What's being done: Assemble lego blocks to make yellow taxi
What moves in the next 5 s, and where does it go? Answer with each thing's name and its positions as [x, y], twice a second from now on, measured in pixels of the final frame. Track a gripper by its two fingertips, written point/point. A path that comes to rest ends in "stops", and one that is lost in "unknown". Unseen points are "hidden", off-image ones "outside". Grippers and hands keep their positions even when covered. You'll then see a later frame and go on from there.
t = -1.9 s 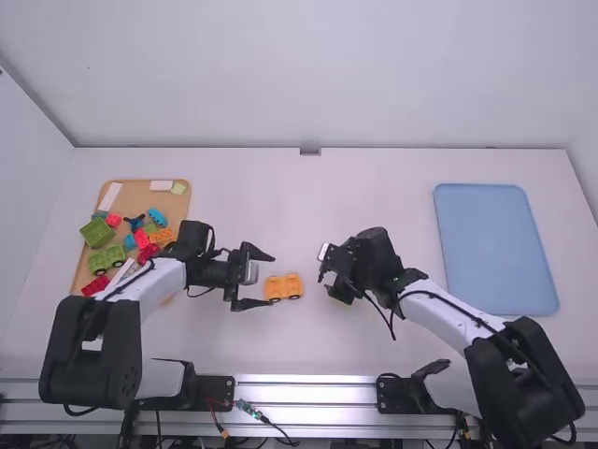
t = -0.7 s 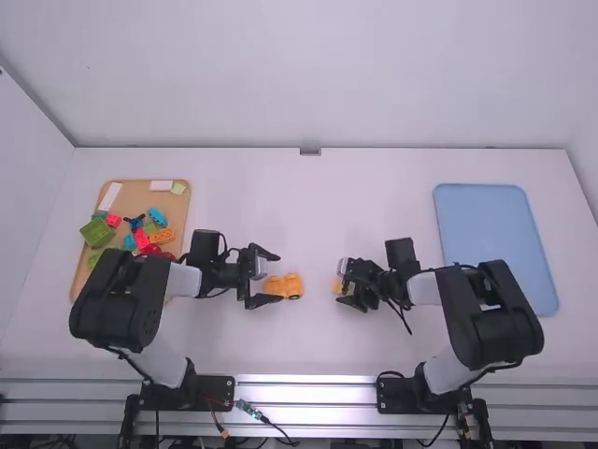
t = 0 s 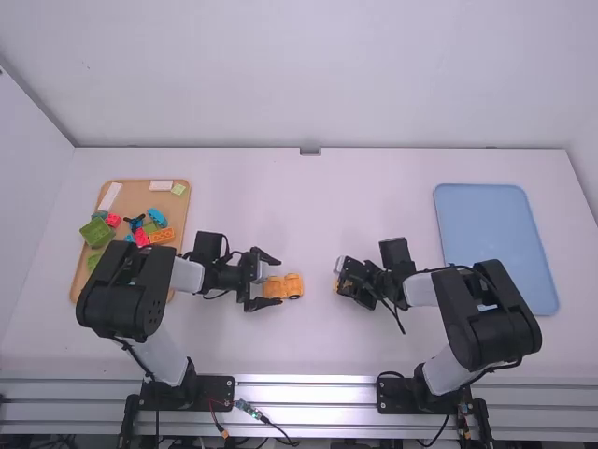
yellow wheeled car base: [283, 287] [283, 287] [284, 286] [286, 285] [287, 283] [291, 280] [295, 277] stops
yellow lego brick: [342, 286] [341, 285] [341, 285] [340, 285] [340, 285] [335, 281] [329, 277] [321, 275] [315, 274] stops
robot's left gripper: [281, 264]/[282, 301] [286, 267]/[288, 303] [283, 272]/[286, 304] [282, 279]/[285, 304] [285, 275]/[285, 294] [293, 269]/[292, 288] [293, 266]/[292, 285] [296, 271]/[296, 290] stops
robot's right gripper: [338, 289]/[341, 280] [337, 288]/[339, 279] [336, 289]/[338, 280] [335, 289]/[337, 280] [334, 290]/[337, 280] [327, 288]/[328, 278] [322, 280]/[324, 270] [318, 282]/[319, 272] [311, 280]/[311, 270] [309, 278]/[310, 268] [304, 280]/[304, 270]

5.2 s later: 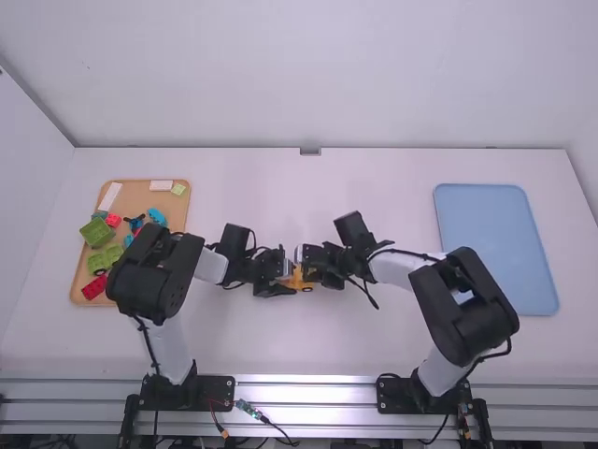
robot's right gripper: [304, 277]/[305, 267] [304, 281]/[303, 272] [303, 278]/[303, 269] [305, 278]/[305, 268] [306, 286]/[306, 258] [306, 268]/[306, 268] [306, 272]/[306, 272] [302, 273]/[302, 273] [300, 274]/[300, 274] [301, 273]/[301, 273] [318, 257]/[319, 256]

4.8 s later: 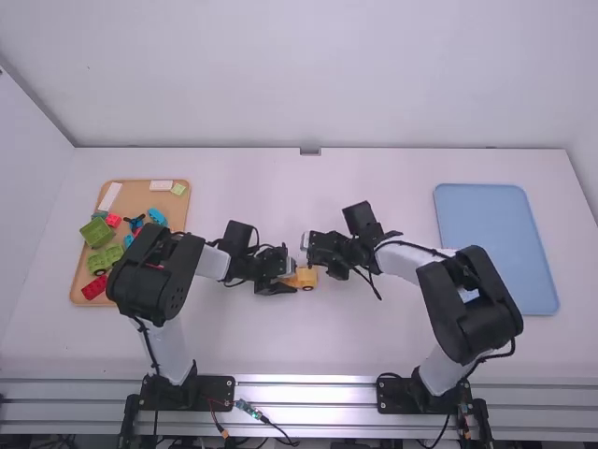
robot's left gripper: [295, 269]/[295, 288] [293, 265]/[293, 287] [289, 259]/[290, 291] [276, 247]/[279, 275] [232, 237]/[242, 259] [188, 244]/[216, 261] [165, 244]/[200, 255] [147, 258]/[186, 258] [156, 276]/[182, 273] [158, 277]/[180, 275] [159, 275]/[177, 275]
robot's right gripper: [309, 263]/[309, 263] [331, 272]/[345, 241] [333, 270]/[349, 240] [332, 268]/[348, 238] [330, 263]/[347, 232] [328, 254]/[345, 223] [334, 242]/[352, 211] [334, 239]/[352, 208] stops

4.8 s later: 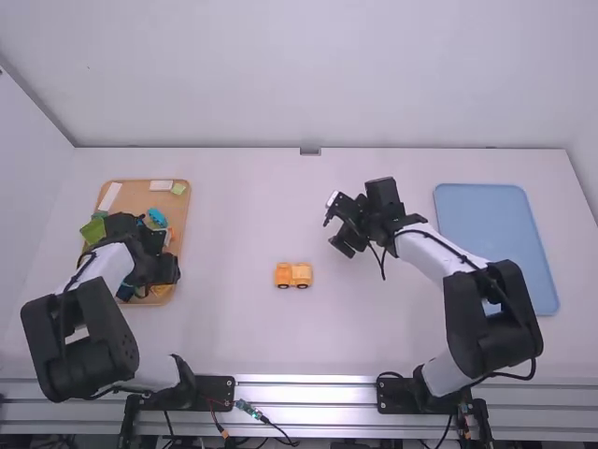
robot's left gripper: [158, 276]/[179, 275] [153, 270]/[172, 271] [155, 274]/[171, 278] [155, 274]/[174, 278] [162, 274]/[178, 279] [159, 275]/[174, 279] [157, 277]/[172, 281] [156, 284]/[171, 288] stops

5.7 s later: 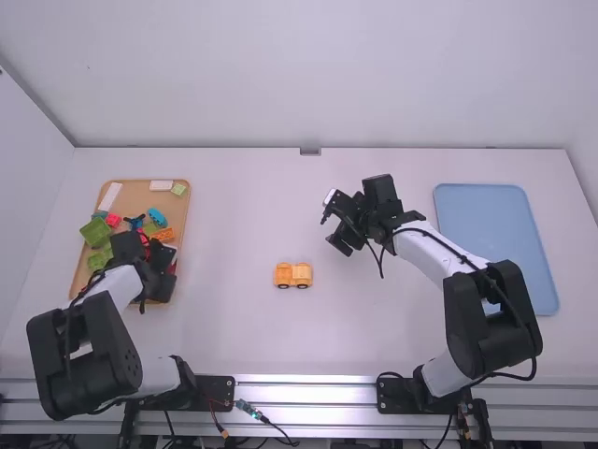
robot's left gripper: [153, 285]/[170, 290] [154, 288]/[169, 292] [154, 290]/[168, 294] [154, 291]/[168, 293] [153, 292]/[164, 293] [150, 292]/[167, 294] [151, 290]/[167, 292] [150, 291]/[166, 292] [154, 294]/[167, 294] [157, 292]/[167, 292] [162, 264]/[172, 264]
robot's right gripper: [327, 238]/[345, 207] [327, 238]/[345, 207] [327, 238]/[345, 207] [327, 238]/[345, 206] [327, 238]/[345, 206] [327, 238]/[345, 207] [327, 238]/[345, 207] [327, 238]/[345, 207] [327, 238]/[345, 206] [327, 238]/[345, 206] [320, 222]/[342, 193]

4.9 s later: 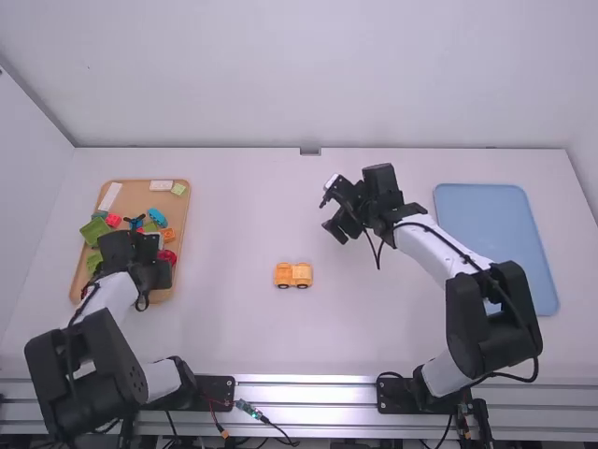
yellow sloped lego brick: hidden hidden [260, 227] [271, 225] [282, 223] [281, 223] [281, 224] [285, 226] [293, 227] [298, 233] [294, 240]
robot's left gripper: [158, 272]/[168, 271] [207, 234]/[215, 238] [258, 226]/[262, 236] [273, 217]/[275, 228] [285, 221]/[286, 232] [285, 221]/[286, 231] [284, 207]/[287, 244] [266, 212]/[271, 244] [259, 219]/[275, 240] [239, 222]/[259, 249] [179, 217]/[206, 238]
robot's right gripper: [323, 224]/[344, 195] [303, 226]/[315, 197] [298, 237]/[296, 202] [287, 241]/[281, 212] [282, 235]/[280, 212] [280, 228]/[279, 218] [280, 227]/[279, 217] [284, 231]/[287, 222] [288, 223]/[291, 214] [294, 230]/[298, 221] [280, 239]/[283, 228]

